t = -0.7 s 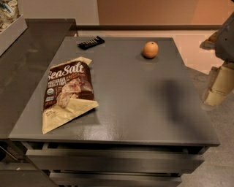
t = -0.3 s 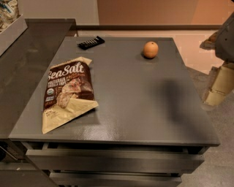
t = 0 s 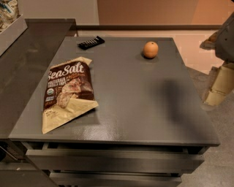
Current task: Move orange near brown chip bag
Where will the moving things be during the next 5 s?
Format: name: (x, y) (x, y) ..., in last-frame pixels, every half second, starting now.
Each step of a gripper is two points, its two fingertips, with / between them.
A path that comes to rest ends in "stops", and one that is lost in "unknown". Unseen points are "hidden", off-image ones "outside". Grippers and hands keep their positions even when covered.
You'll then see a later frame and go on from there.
orange: (151, 50) (151, 50) (151, 50) (151, 50) (151, 50) (151, 50) (151, 50) (151, 50) (150, 50) (144, 55) (126, 70)
robot gripper: (207, 107)/(202, 46) (184, 85)/(192, 40) (167, 69)/(185, 38) (159, 63)/(179, 37) (152, 60)/(173, 36) (149, 58)/(168, 37) (146, 58)/(164, 38) (144, 58)/(161, 40) (144, 56)/(154, 43) (139, 60)/(143, 50) (122, 78)/(126, 64)

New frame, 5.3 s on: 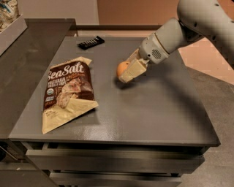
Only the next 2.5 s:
orange: (125, 71) (112, 79) (104, 84) (106, 84) (107, 83) (109, 83)
robot gripper: (121, 79)/(125, 65) (109, 88)/(112, 73) (101, 93)/(104, 78) (104, 96)/(107, 74) (106, 99)/(110, 69) (108, 100)/(112, 66)

